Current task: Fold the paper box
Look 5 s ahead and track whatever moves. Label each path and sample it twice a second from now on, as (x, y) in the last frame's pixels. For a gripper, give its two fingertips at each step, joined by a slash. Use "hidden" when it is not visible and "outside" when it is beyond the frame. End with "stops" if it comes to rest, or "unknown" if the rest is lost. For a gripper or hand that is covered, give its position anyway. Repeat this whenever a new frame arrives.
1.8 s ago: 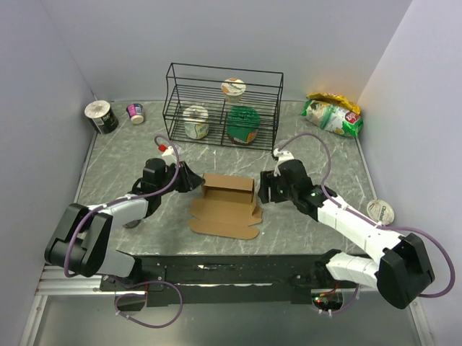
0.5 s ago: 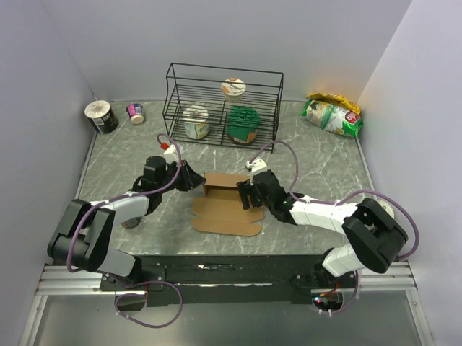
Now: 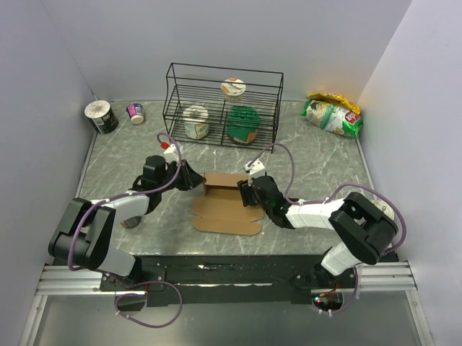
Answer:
brown cardboard box: (228, 203) (229, 203) (230, 209) (233, 213) (234, 213) (237, 213) (238, 212) (238, 210) (238, 207) (240, 205) (235, 205)
robot's left gripper: (203, 179)/(205, 179) (203, 179)/(206, 180) (193, 168)/(208, 169) (195, 189)/(213, 196) (199, 199)/(212, 204) (206, 200)/(209, 202) (208, 199)/(211, 200) (206, 198)/(209, 199) (205, 198)/(208, 199) (198, 190)/(220, 194) (196, 179)/(214, 181)
robot's right gripper: (241, 192)/(254, 186) (248, 188)/(254, 186) (248, 190)/(250, 189) (249, 196)/(251, 195) (250, 198)/(253, 197) (254, 197)/(256, 197) (259, 195)/(259, 195) (258, 194)/(258, 194) (256, 193)/(256, 193) (260, 192)/(260, 192) (250, 201)/(256, 198)

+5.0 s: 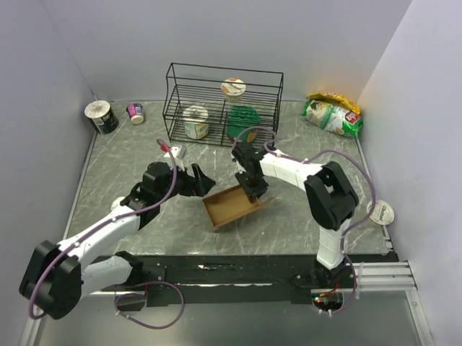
robot's left gripper: (196, 179)/(214, 181) (198, 182)/(215, 184) (202, 181)/(216, 179) (207, 195)/(221, 194) (212, 216)/(225, 216) (209, 214)/(223, 213) (233, 232)/(245, 238) (220, 192)/(232, 200) (202, 180)/(216, 187) (207, 170)/(219, 180) (209, 169)/(220, 179)
robot's right gripper: (250, 201)/(256, 198) (232, 182)/(253, 173) (269, 166)/(292, 167) (259, 205)/(277, 209) (236, 170)/(253, 172) (260, 184)/(278, 185) (268, 208)/(284, 209) (273, 212)/(289, 213) (271, 216)/(286, 213) (265, 225)/(278, 220) (264, 216)/(271, 214)

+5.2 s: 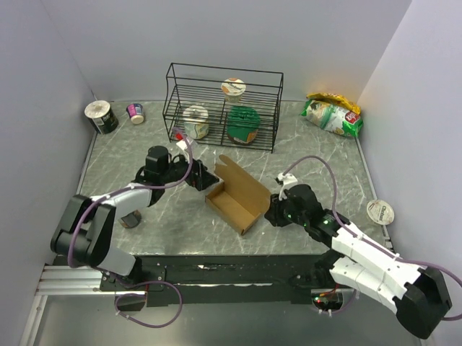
brown cardboard box: (238, 196) (232, 191) (228, 190) (226, 192) (229, 188) (232, 185) (237, 186) (240, 188) (241, 192) (241, 197) (244, 200)
robot's left gripper: (207, 169)/(219, 179) (192, 169)/(205, 179) (192, 165)/(204, 174) (196, 168)/(205, 175) (208, 172)/(209, 173) (213, 171)/(213, 171) (213, 181)/(213, 181) (218, 184)/(218, 184) (221, 186)/(221, 186) (221, 196)/(221, 196) (221, 197)/(221, 197)
robot's right gripper: (265, 215)/(269, 214) (260, 201)/(260, 200) (257, 197)/(257, 197) (256, 196)/(256, 196) (259, 193)/(259, 193) (262, 189)/(262, 189) (265, 180)/(265, 180) (266, 182)/(266, 182) (268, 187)/(268, 187) (262, 201)/(270, 201) (255, 211)/(279, 209)

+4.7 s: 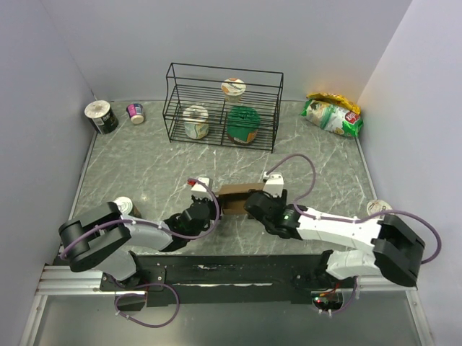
robot's left gripper: (222, 198)/(222, 198) (219, 196)/(219, 196) (220, 196)/(220, 196) (216, 196)/(229, 201) (211, 202)/(232, 214) (204, 171)/(222, 178) (223, 181)/(237, 185) (224, 187)/(233, 191) (218, 178)/(233, 184) (212, 195)/(226, 200) (215, 197)/(224, 201)
robot's right gripper: (254, 206)/(273, 206) (256, 219)/(279, 213) (254, 208)/(273, 198) (239, 199)/(258, 195) (237, 198)/(255, 196) (238, 205)/(257, 203) (238, 206)/(257, 203) (237, 211)/(259, 202) (239, 195)/(257, 181) (241, 198)/(255, 181) (238, 195)/(250, 177)

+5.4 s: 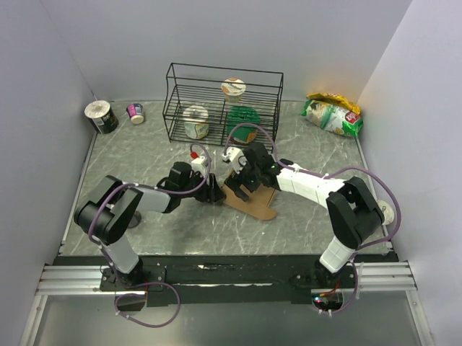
brown cardboard box: (250, 195) (252, 194) (253, 194) (254, 194) (254, 192) (253, 189) (254, 188) (254, 187) (272, 174) (267, 177) (243, 183)
robot's left gripper: (215, 192)/(225, 195) (215, 186)/(227, 189) (207, 174)/(224, 180) (208, 178)/(223, 186) (213, 185)/(227, 192) (214, 185)/(227, 192) (216, 180)/(229, 188) (221, 180)/(232, 187) (224, 180)/(235, 185) (234, 178)/(243, 182) (229, 185)/(239, 192)
robot's right gripper: (237, 195)/(249, 177) (238, 193)/(251, 175) (245, 193)/(257, 179) (240, 191)/(255, 174) (252, 177)/(266, 166) (260, 174)/(265, 172) (263, 172)/(264, 172) (265, 172)/(265, 172) (279, 174)/(280, 174) (275, 184)/(279, 184) (245, 185)/(255, 183)

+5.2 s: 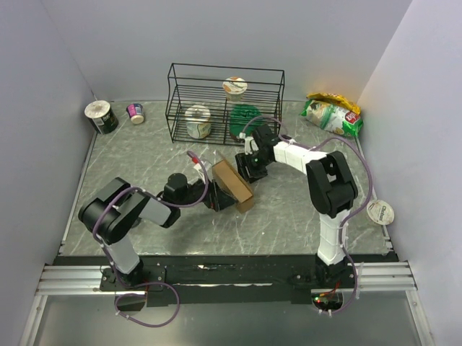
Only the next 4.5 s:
robot's left gripper: (229, 194)/(238, 201) (236, 204)/(245, 212) (206, 174)/(220, 183) (192, 164)/(207, 172) (191, 160)/(205, 169) (186, 161)/(200, 170) (188, 162)/(201, 174) (191, 160)/(203, 172) (199, 161)/(208, 170) (200, 161)/(205, 165)
robot's right gripper: (238, 185)/(249, 182) (232, 183)/(246, 178) (256, 171)/(273, 165) (257, 193)/(270, 186) (260, 192)/(263, 191) (258, 184)/(258, 184) stops

